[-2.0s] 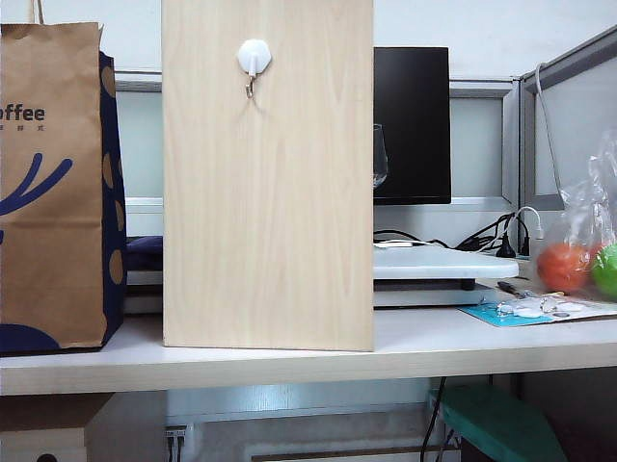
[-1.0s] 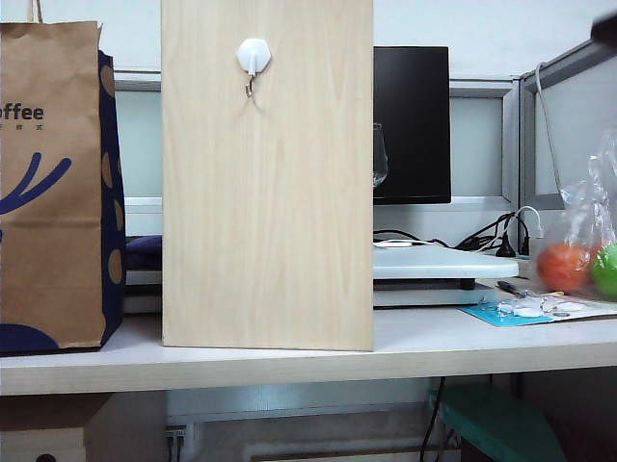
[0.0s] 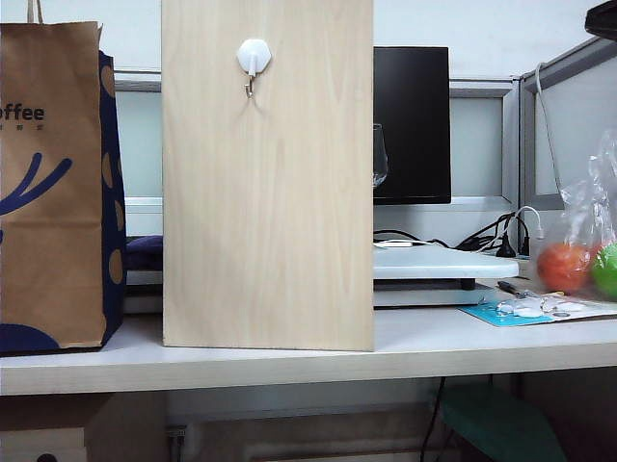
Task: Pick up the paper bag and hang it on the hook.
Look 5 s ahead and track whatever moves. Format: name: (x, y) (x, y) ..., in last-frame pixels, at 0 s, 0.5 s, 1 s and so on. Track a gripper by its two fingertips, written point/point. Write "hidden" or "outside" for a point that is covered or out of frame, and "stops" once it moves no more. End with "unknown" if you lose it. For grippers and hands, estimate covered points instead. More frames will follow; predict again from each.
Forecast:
brown paper coffee bag: (56, 189) (54, 184) (38, 190) (61, 236) (126, 236) (149, 245) (175, 246) (191, 268) (199, 297) (193, 312) (189, 312)
robot's left gripper: outside/(17, 1) outside outside outside outside outside outside outside (260, 8)/(261, 5) (234, 63)/(236, 61) (247, 75)/(249, 73)
robot's right gripper: (608, 8)/(608, 8) (610, 10)/(610, 10) (615, 14)/(615, 14) (615, 14)/(615, 14) (615, 14)/(615, 14) (615, 15)/(615, 15) (615, 16)/(615, 16) outside outside stops

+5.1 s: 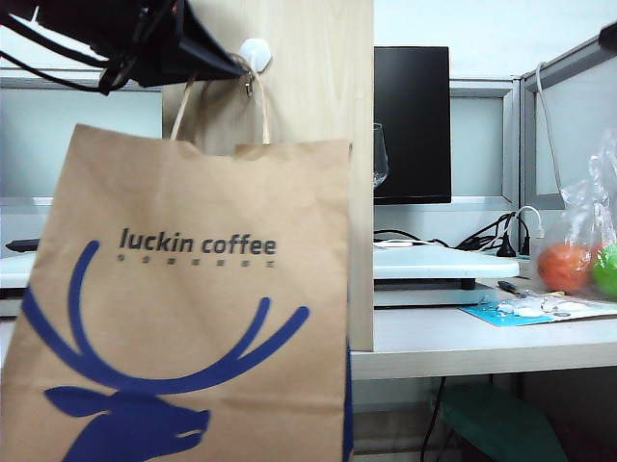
brown paper coffee bag: (188, 312) (186, 314) (192, 318) (202, 322) (213, 328) (220, 330) (232, 336) (250, 341) stops
robot's left gripper: (247, 69)/(249, 67) (237, 83)/(239, 82) (238, 88)/(250, 77) (248, 88)/(259, 76) (242, 100)/(267, 72) (249, 101)/(273, 72) (257, 111)/(280, 76) (248, 142)/(287, 74) (246, 129)/(278, 40) (223, 167)/(256, 75) outside

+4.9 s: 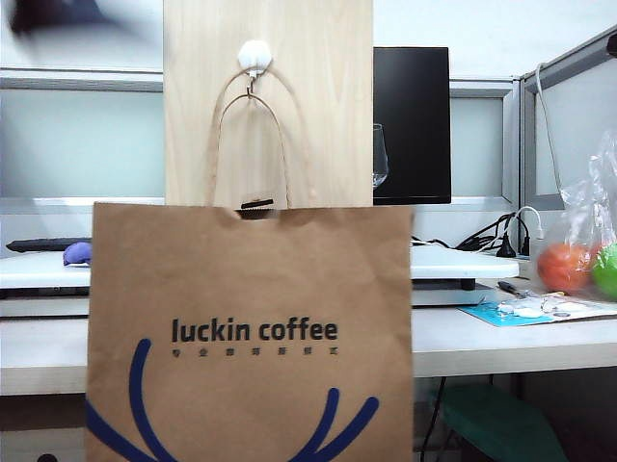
robot's left gripper: (177, 8)/outside outside outside outside outside outside outside outside outside stops

